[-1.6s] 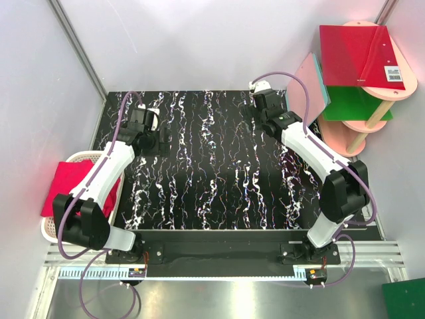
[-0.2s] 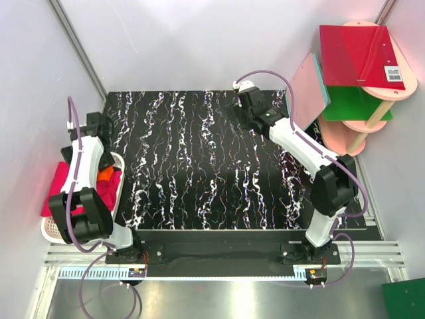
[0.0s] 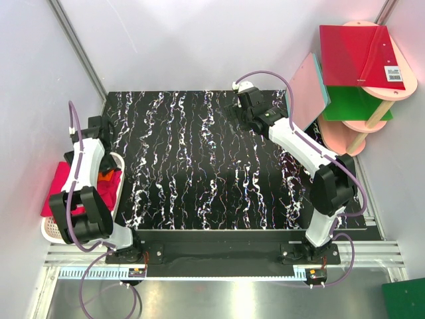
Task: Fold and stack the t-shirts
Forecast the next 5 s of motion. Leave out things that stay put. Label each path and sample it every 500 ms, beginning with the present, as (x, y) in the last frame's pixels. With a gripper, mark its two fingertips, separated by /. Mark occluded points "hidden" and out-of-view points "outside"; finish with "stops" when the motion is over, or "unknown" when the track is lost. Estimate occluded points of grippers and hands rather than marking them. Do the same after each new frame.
red t-shirt: (80, 189) (80, 191) (80, 192) (82, 191) (88, 186) (93, 181) (166, 150) (246, 141) (235, 151) (209, 156) (189, 160)
robot's left gripper: (80, 185)/(102, 177) (88, 180)/(88, 180) (76, 179)/(78, 178) (72, 188)/(93, 175) (81, 178)/(81, 178) (87, 165)/(87, 165) (181, 115)/(181, 115) (248, 111)/(248, 111) (185, 164)/(185, 164) (161, 139)/(161, 139) (141, 148)/(154, 132)
robot's right gripper: (233, 126)/(254, 119) (231, 130)/(252, 123) (228, 135)/(248, 127) (227, 132)/(247, 125) (227, 133)/(247, 126) (228, 136)/(248, 129) (227, 100)/(251, 95) (250, 65)/(280, 63) (249, 77)/(277, 74) (229, 119)/(252, 112) (217, 167)/(234, 162)

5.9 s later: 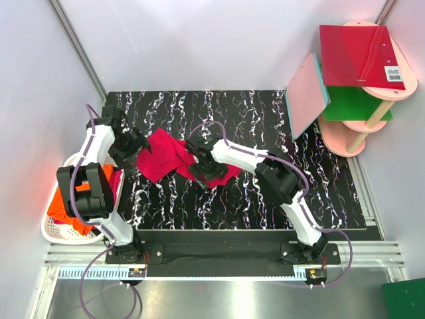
red t-shirt: (189, 160) (187, 158) (204, 152) (215, 148) (215, 148) (215, 148) (212, 145) (212, 145) (212, 145) (214, 142) (214, 142)
robot's left gripper: (134, 169)/(151, 155) (134, 168)/(151, 154) (137, 167)/(153, 155) (167, 164)/(187, 158) (173, 159)/(193, 154) (171, 160)/(192, 156) (170, 161)/(191, 157) (170, 163)/(190, 159) (168, 163)/(189, 160) (172, 160)/(193, 159) (184, 159)/(202, 165)
robot's right gripper: (206, 190)/(220, 180) (213, 178)/(213, 178) (227, 141)/(227, 141) (242, 128)/(261, 123) (230, 133)/(248, 138) (225, 135)/(238, 141) (225, 133)/(234, 137) (225, 131)/(234, 135) (226, 133)/(226, 133) (230, 115)/(230, 115) (230, 113)/(230, 113)

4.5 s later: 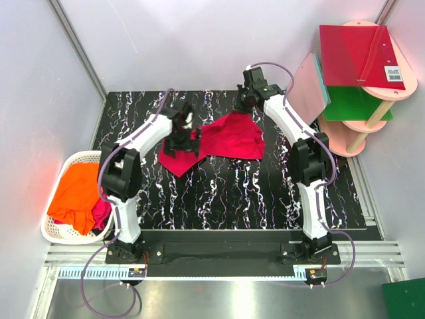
red t-shirt: (214, 142) (214, 142) (213, 142) (200, 141) (198, 140) (196, 138) (207, 135) (209, 135) (209, 135) (212, 138) (215, 141)
robot's left gripper: (176, 158)/(197, 158) (183, 158)/(197, 163) (168, 147)/(168, 147) (134, 139)/(134, 139) (108, 137)/(126, 129) (119, 149)/(139, 140) (132, 154)/(148, 146) (142, 150)/(152, 144) (148, 147)/(148, 147) (129, 101)/(129, 101) (126, 131)/(126, 131)
robot's right gripper: (230, 112)/(230, 112) (230, 113)/(230, 113) (233, 124)/(233, 124) (238, 120)/(238, 120) (239, 111)/(239, 111) (242, 109)/(242, 109) (249, 102)/(249, 102) (249, 102)/(249, 102) (249, 102)/(249, 102) (251, 74)/(251, 74) (281, 97)/(281, 97)

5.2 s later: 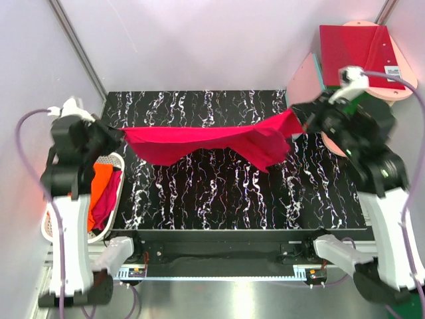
red t-shirt: (216, 142) (198, 152) (207, 151) (213, 139) (214, 144) (214, 147) stops
robot's left gripper: (121, 132)/(121, 132) (99, 93)/(99, 93) (147, 120)/(147, 120) (142, 103)/(142, 103) (139, 128)/(139, 128) (134, 135)/(146, 120) (139, 127)/(146, 118) (146, 140)/(154, 132) (133, 143)/(148, 132) (140, 143)/(143, 141) (144, 147)/(144, 147)
robot's right gripper: (292, 107)/(292, 107) (300, 83)/(300, 83) (263, 94)/(263, 94) (265, 86)/(265, 86) (262, 123)/(262, 123) (258, 140)/(258, 140) stops

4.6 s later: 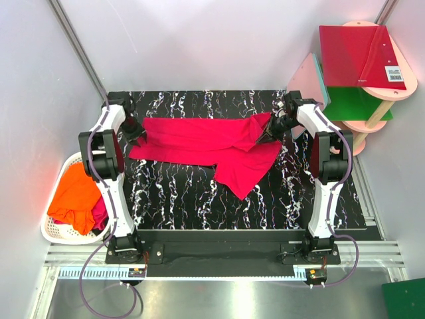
robot's left gripper: (141, 146)/(146, 143) (144, 146)/(144, 146) (134, 143)/(147, 134) (139, 142)/(144, 138) (146, 149)/(150, 146) (144, 149)/(150, 145) (140, 145)/(147, 140) (143, 141)/(143, 141) (138, 143)/(144, 139) stops

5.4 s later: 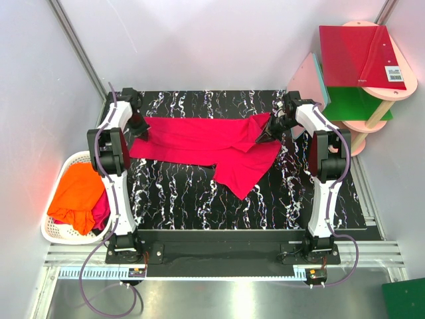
red t-shirt: (215, 148) (214, 147) (214, 147) (214, 147) (214, 148) (214, 148) (214, 148) (212, 141) (209, 134) (209, 136) (210, 139)
robot's left gripper: (147, 141)/(147, 141) (135, 119)/(135, 119) (141, 105)/(141, 104) (149, 142)/(150, 141) (143, 130)/(152, 122) (148, 131)/(153, 126) (149, 126)/(149, 126) (142, 100)/(142, 100) (146, 90)/(146, 90) (146, 86)/(146, 86) (150, 106)/(150, 106)
robot's right gripper: (256, 142)/(256, 142) (257, 136)/(257, 136) (256, 106)/(256, 106) (256, 112)/(256, 112) (256, 115)/(256, 115) (255, 115)/(255, 115) (256, 115)/(256, 115) (260, 100)/(260, 100) (261, 84)/(261, 84) (259, 85)/(259, 85) (255, 106)/(255, 106)

